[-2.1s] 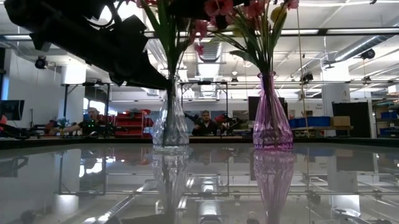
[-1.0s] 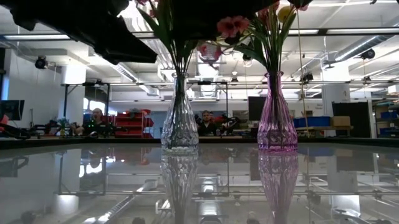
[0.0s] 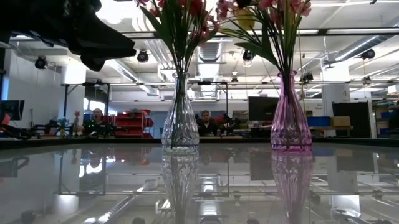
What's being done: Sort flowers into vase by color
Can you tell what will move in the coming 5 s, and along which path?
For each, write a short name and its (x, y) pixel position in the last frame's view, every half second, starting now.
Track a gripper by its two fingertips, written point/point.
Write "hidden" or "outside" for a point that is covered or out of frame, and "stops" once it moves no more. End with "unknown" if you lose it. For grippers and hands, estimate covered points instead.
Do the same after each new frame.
robot's left gripper: (133, 50)/(131, 43) (134, 53)/(132, 47) (134, 52)/(132, 46) (134, 51)/(132, 44) (134, 52)/(132, 45) (125, 45)/(122, 38) (117, 39)/(114, 32) (109, 54)/(106, 48) (100, 51)/(99, 49) (101, 58)/(101, 58) (100, 66)/(100, 66)
robot's right gripper: outside outside outside outside (313, 7)/(313, 7) (310, 26)/(310, 26) (312, 43)/(312, 43) (317, 49)/(317, 49) (318, 52)/(318, 52) stops

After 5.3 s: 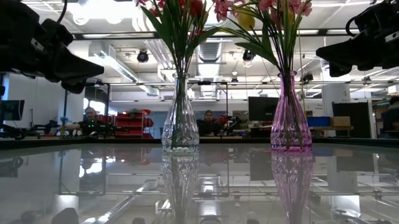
robot's left gripper: (101, 70)/(101, 70) (101, 75)/(101, 75) (101, 79)/(101, 79) stops

